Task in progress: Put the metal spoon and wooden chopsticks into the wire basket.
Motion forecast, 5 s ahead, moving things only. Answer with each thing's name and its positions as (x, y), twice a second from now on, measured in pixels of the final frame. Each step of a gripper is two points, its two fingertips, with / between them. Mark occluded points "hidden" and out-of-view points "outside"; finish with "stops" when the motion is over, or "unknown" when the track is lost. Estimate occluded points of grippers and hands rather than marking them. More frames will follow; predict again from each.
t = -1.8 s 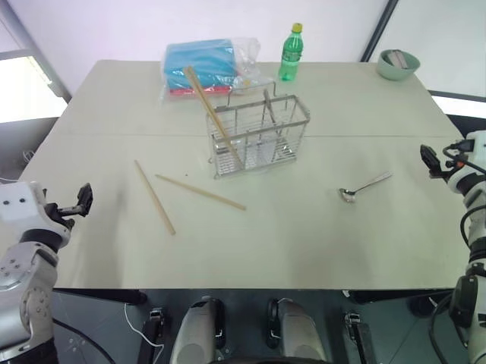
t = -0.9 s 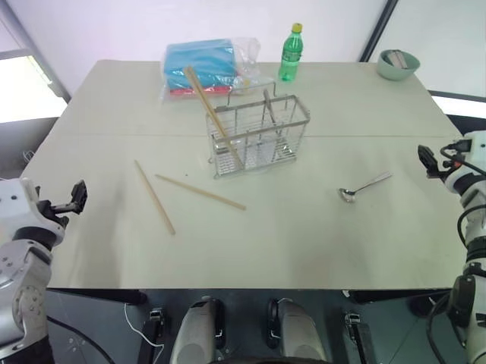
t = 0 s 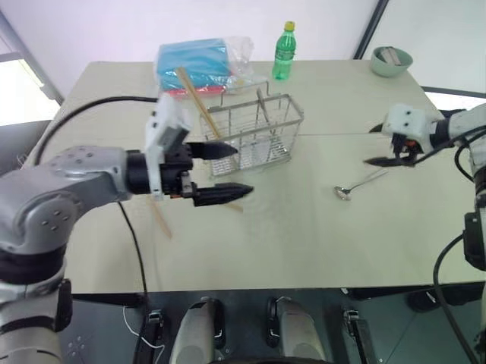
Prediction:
metal spoon: (364, 187) (364, 187) (363, 187) (361, 187) (331, 133) (301, 64) (272, 101) (260, 123) (263, 125) stops
left gripper: (254, 189)/(238, 151) (265, 201)/(253, 164) (268, 201)/(256, 164) (264, 191)/(251, 155) (255, 173)/(240, 137) (250, 157)/(234, 122) (241, 132)/(220, 99) (211, 133)/(186, 111) (168, 154)/(141, 149) (146, 170)/(118, 174) (147, 174)/(130, 177)
right gripper: (363, 162)/(369, 132) (358, 189)/(358, 167) (354, 198)/(353, 184) (352, 194)/(352, 190) (325, 131)/(327, 127) (302, 52)/(303, 48) (285, 75)/(297, 65) (292, 102)/(306, 83) (310, 127)/(314, 100) (321, 143)/(320, 113) (323, 146)/(325, 116)

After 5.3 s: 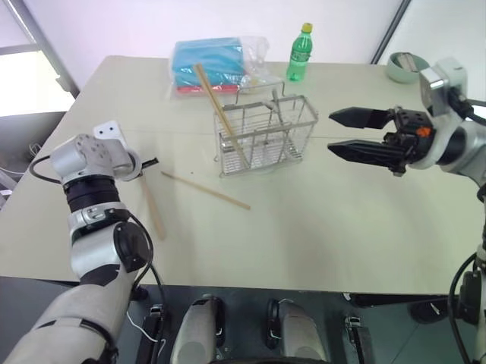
wooden chopstick: (150, 200) (149, 123) (186, 48) (229, 81) (232, 98) (236, 108) stops
wooden chopstick: (206, 190) (206, 190) (206, 190) (206, 190) (206, 190) (206, 190) (206, 190) (204, 192) (187, 154) (154, 50) (200, 30)
left gripper: (143, 174)/(137, 175) (133, 158)/(128, 159) outside (227, 2)/(222, 0) outside outside (177, 158)/(152, 164) (185, 174)/(174, 182) (184, 174)/(178, 177) outside outside
right gripper: (327, 146)/(329, 116) (334, 149)/(335, 120) (338, 145)/(342, 119) (341, 142)/(347, 117) (339, 142)/(344, 118) (331, 143)/(335, 118) (323, 149)/(327, 124) (327, 153)/(329, 128) (328, 151)/(330, 126) (326, 150)/(329, 125) (336, 143)/(340, 120)

